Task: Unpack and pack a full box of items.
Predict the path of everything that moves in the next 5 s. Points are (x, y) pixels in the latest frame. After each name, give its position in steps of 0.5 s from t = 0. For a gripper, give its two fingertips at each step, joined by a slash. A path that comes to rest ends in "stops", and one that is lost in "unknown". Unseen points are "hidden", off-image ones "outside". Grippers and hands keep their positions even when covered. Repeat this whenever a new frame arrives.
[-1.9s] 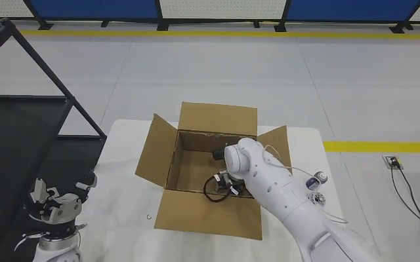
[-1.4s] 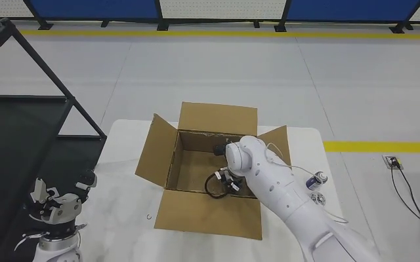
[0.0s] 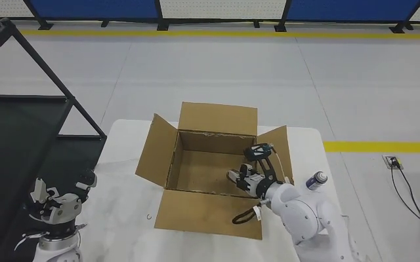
small hollow metal cylinder: (232, 176) (277, 184) (306, 205) (311, 215) (305, 212) (301, 212) stops
robot's right gripper: (231, 172)/(237, 170) (278, 179)/(284, 177) (316, 206)/(322, 205) (310, 211)/(317, 212) (304, 210)/(311, 210) (299, 209)/(306, 209) (291, 208)/(309, 209) (288, 195)/(313, 198) (286, 178)/(286, 178) (274, 169)/(275, 169) (266, 166)/(266, 166)

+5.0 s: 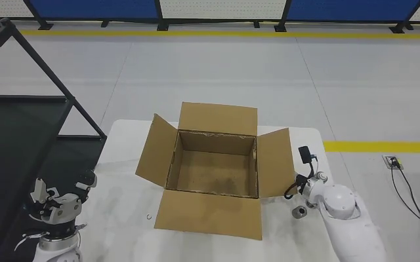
open cardboard box: (214, 168) (210, 168) (207, 168) stops
robot's right gripper: (266, 166)/(266, 166) (255, 165)/(255, 165) (248, 164)/(248, 164) (274, 159)/(274, 159) (307, 163)/(314, 176) (303, 166)/(311, 179) (307, 177)/(316, 189) (297, 201)/(318, 209) (295, 200)/(317, 210) (285, 209)/(316, 217) (284, 208)/(318, 216)

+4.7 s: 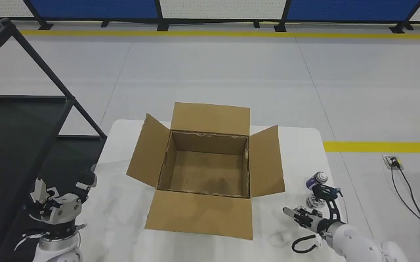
small hollow metal cylinder: (299, 212) (299, 212) (299, 211) (301, 201) (298, 175) (256, 166) (224, 161) (211, 160) (211, 160) (211, 160) (204, 158)
robot's right gripper: (283, 209)/(314, 216) (283, 208)/(319, 216) (286, 207)/(312, 213) (299, 199)/(307, 201) (306, 168)/(313, 169) (247, 164)/(256, 162) (206, 156)/(216, 154) (207, 156)/(216, 154) (207, 156)/(216, 154) (206, 156)/(216, 154) (201, 155)/(211, 153)

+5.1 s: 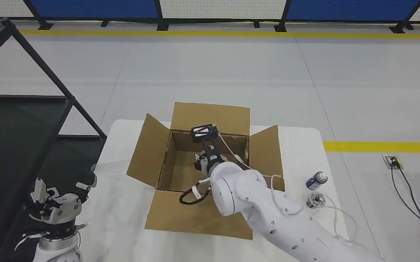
small hollow metal cylinder: (202, 157) hidden hidden hidden hidden hidden hidden hidden hidden hidden (210, 171)
robot's right gripper: (198, 154)/(207, 152) (189, 156)/(198, 154) (195, 164)/(203, 161) (203, 165)/(211, 163) (200, 170)/(213, 167) (186, 167)/(220, 158) (178, 160)/(214, 154) (177, 154)/(218, 148) (179, 157)/(221, 148) (225, 153)/(271, 146) (324, 182)/(370, 200)

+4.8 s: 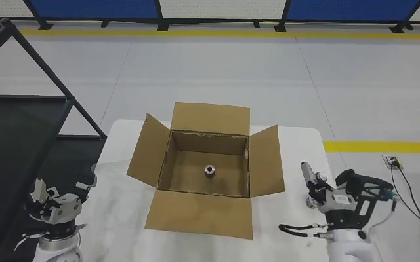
round metal flange with holes: (316, 200) (316, 200) (316, 200) (319, 192) (325, 178) (283, 162) (231, 151) (218, 153) hidden hidden hidden
robot's right gripper: (299, 163)/(348, 172) (311, 198)/(350, 211) (301, 198)/(337, 210) (302, 196)/(326, 204) (317, 182)/(332, 187) (278, 152)/(294, 151) (210, 151)/(225, 147) (211, 155)/(225, 152) (213, 157)/(226, 157) (214, 160)/(226, 159) (207, 159)/(233, 158)

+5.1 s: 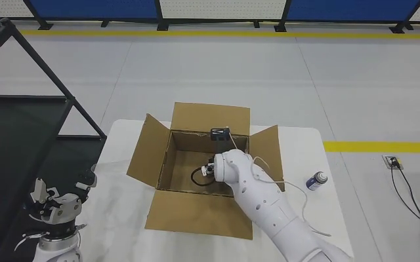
blue spray can: (316, 181) (316, 181) (316, 181) (316, 181) (316, 181) (318, 180) (322, 164) (274, 141) (202, 154) (198, 160) (193, 166)
robot's right gripper: (206, 159)/(235, 158) (200, 159)/(236, 157) (221, 159)/(266, 151) (316, 157)/(359, 174) (304, 173)/(340, 188) (309, 171)/(334, 183) (319, 157)/(329, 162) (268, 137)/(282, 136) (193, 155)/(205, 149) (182, 164)/(193, 158) (184, 168)/(194, 163)

